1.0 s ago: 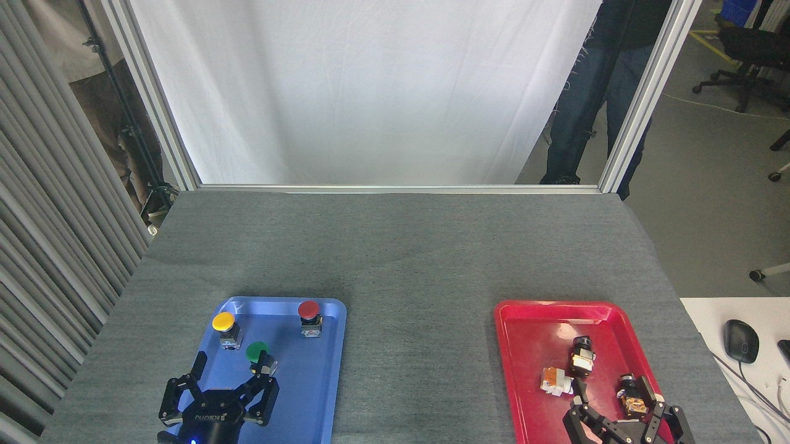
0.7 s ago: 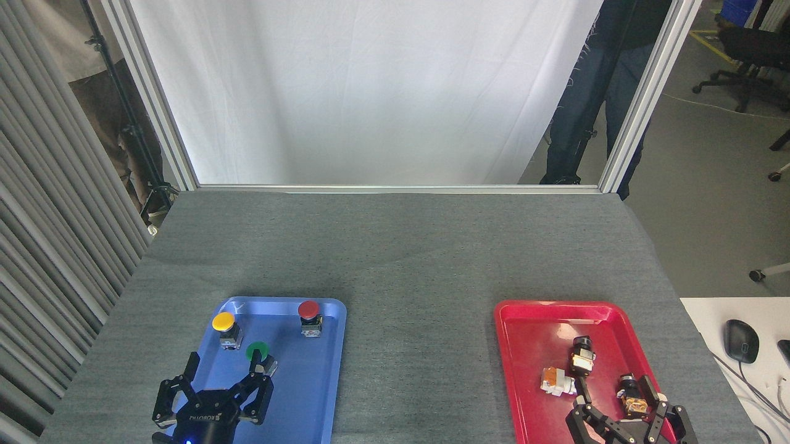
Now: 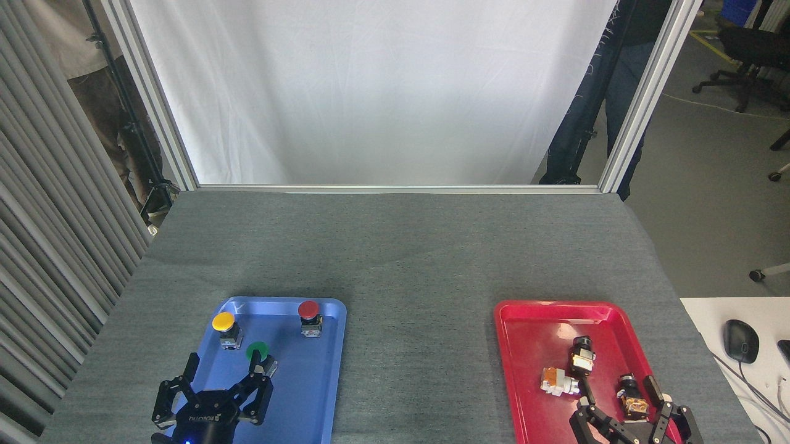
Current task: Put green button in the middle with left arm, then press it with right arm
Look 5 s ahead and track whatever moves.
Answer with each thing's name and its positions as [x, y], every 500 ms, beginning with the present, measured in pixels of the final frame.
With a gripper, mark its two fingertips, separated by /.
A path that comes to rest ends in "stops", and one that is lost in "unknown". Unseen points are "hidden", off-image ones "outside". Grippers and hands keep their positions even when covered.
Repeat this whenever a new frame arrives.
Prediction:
green push button: [260, 360] [260, 360] [260, 360] [260, 360] [260, 360] [260, 360] [260, 360] [276, 343] [429, 333] [443, 360] [440, 366]
robot's left gripper: [194, 352]/[251, 348] [194, 351]/[251, 347] [194, 351]/[251, 347] [205, 352]/[260, 351] [221, 378]/[272, 379] [235, 365]/[281, 370] [261, 356]/[271, 357] [282, 339]/[282, 339] [436, 332]/[436, 332] [429, 349]/[456, 372] [424, 336]/[463, 367]
robot's right gripper: [645, 377]/[584, 380] [644, 365]/[583, 369] [641, 350]/[581, 355] [637, 350]/[577, 356] [633, 351]/[574, 357] [625, 360]/[566, 362] [607, 368]/[550, 369] stops

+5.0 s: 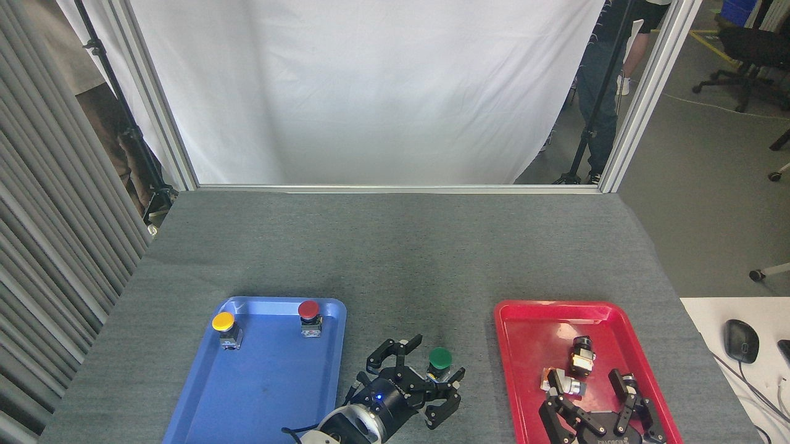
robot's left gripper: [420, 334]/[461, 365] [242, 347]/[297, 353] [207, 357]/[264, 357] [191, 365]/[249, 363] [190, 366]/[248, 363] [191, 367]/[248, 363] [191, 364]/[249, 361] [193, 362]/[250, 360] [208, 359]/[264, 360] [239, 355]/[291, 364] [265, 358]/[315, 371]
robot's right gripper: [609, 372]/[553, 374] [608, 372]/[552, 374] [608, 372]/[552, 374] [496, 350]/[496, 350] [448, 341]/[448, 341] [439, 350]/[439, 350] [439, 356]/[439, 356] [449, 333]/[443, 335] [560, 345]/[507, 346] [616, 367]/[558, 366] [618, 371]/[562, 367]

